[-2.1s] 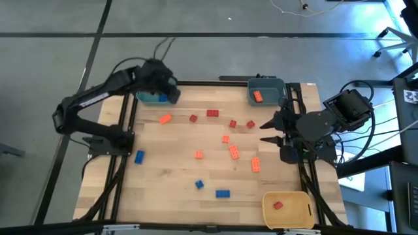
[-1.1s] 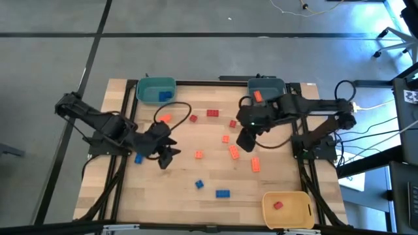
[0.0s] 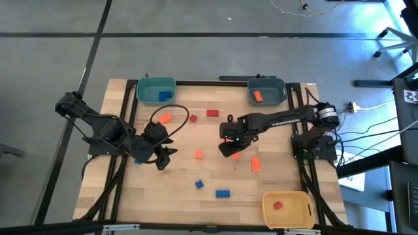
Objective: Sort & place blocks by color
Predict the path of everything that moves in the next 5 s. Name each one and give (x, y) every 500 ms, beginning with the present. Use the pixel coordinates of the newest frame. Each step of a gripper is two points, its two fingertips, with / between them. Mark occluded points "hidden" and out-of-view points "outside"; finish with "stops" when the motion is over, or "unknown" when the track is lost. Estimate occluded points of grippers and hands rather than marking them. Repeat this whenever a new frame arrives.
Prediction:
long orange brick: (234, 152) (234, 152) (234, 152) (234, 152) (235, 148) (237, 129) (242, 107) (252, 86) (264, 77) (265, 84) (266, 90)
robot's left gripper: (174, 143)/(178, 151) (175, 140)/(179, 148) (175, 139)/(179, 147) (175, 140)/(179, 148) (175, 140)/(179, 148) (176, 138)/(179, 147) (172, 127)/(177, 135) (173, 122)/(178, 130) (172, 111)/(178, 118) (171, 105)/(177, 111) (170, 105)/(177, 111)
robot's right gripper: (231, 153)/(237, 150) (231, 154)/(237, 151) (231, 154)/(237, 151) (231, 154)/(236, 151) (233, 153)/(237, 149) (234, 133)/(238, 129) (237, 107)/(242, 104) (248, 87)/(254, 85) (262, 77)/(267, 75) (263, 84)/(269, 83) (262, 94)/(267, 93)

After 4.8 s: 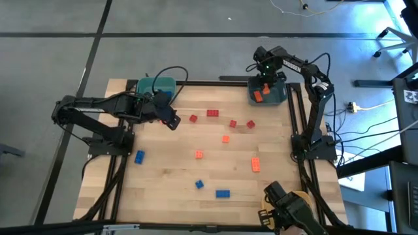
robot's left gripper: (170, 105)/(177, 111) (170, 105)/(177, 111) (171, 106)/(177, 111) (171, 105)/(177, 112) (170, 105)/(176, 112) (181, 105)/(187, 110) (192, 114)/(197, 119) stops
robot's right gripper: (262, 90)/(267, 89) (263, 94)/(268, 94) (261, 94)/(269, 93) (263, 92)/(266, 92) (259, 86)/(259, 86) (253, 88)/(253, 88) (260, 89)/(260, 89) (258, 95)/(258, 95) stops

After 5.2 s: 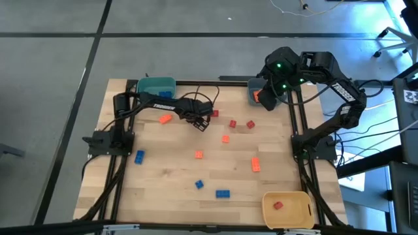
small red brick: hidden hidden hidden hidden (239, 155) (243, 160) (247, 160) (250, 159) (251, 155) stops
robot's left gripper: (191, 117)/(197, 122) (192, 118)/(195, 121) (197, 122)/(200, 126) (214, 130)/(214, 135) (230, 145)/(231, 151) (245, 159)/(247, 166) (250, 156)/(251, 162) (251, 158)/(252, 165) (253, 152)/(254, 158) stops
robot's right gripper: (258, 96)/(258, 96) (258, 96)/(258, 96) (258, 109)/(258, 109) (272, 128)/(272, 128) (293, 141)/(293, 141) (298, 147)/(298, 147) (284, 155)/(284, 155) (268, 153)/(265, 148) (260, 155)/(257, 150) (258, 156)/(253, 149) (256, 158)/(251, 151)

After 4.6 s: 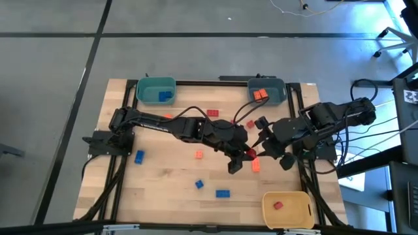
small red brick: (251, 154) (251, 156) (252, 156) (252, 155) (253, 156) (255, 154) stops
robot's left gripper: (253, 153)/(254, 158) (254, 154)/(254, 159) (254, 153)/(255, 159) (255, 150)/(256, 156) (257, 150)/(257, 156) (257, 150)/(257, 156) (259, 147)/(259, 153) (257, 151)/(257, 157) (257, 152)/(257, 158) (256, 151)/(257, 160) (247, 156)/(248, 165)

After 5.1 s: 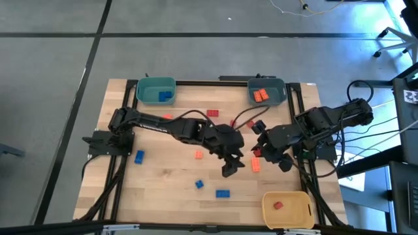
small red brick: (278, 205) (278, 205) (278, 205) (278, 205) (276, 206) (272, 205) (270, 200) stops
robot's left gripper: (243, 157)/(245, 166) (226, 155)/(228, 165) (217, 152)/(219, 161) (216, 150)/(218, 159) (214, 154)/(216, 163) (214, 155)/(216, 165) stops
robot's right gripper: (256, 156)/(253, 151) (270, 169)/(266, 165) (293, 189)/(289, 184) (293, 204)/(291, 199) (286, 211)/(284, 206) (285, 205)/(284, 201) (285, 206)/(284, 200) (291, 213)/(289, 207) (289, 211)/(288, 206) (286, 211)/(284, 204) (291, 218)/(289, 211)

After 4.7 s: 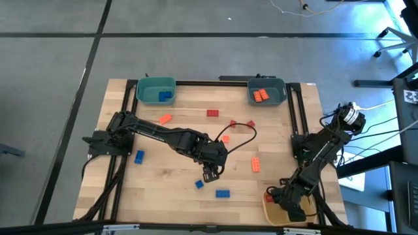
robot's left gripper: (213, 157)/(216, 167) (213, 157)/(216, 167) (214, 151)/(218, 161) (215, 135)/(221, 143) (207, 116)/(214, 122) (196, 111)/(200, 118) (187, 126)/(191, 135) (187, 160)/(193, 168) (196, 180)/(201, 189) stops
robot's right gripper: (288, 212)/(286, 205) (289, 218)/(286, 211) (279, 199)/(278, 191) (272, 172)/(272, 163) (265, 155)/(265, 146) (254, 136)/(256, 129) (258, 135)/(261, 128) (261, 138)/(262, 131) (267, 135)/(268, 127) stops

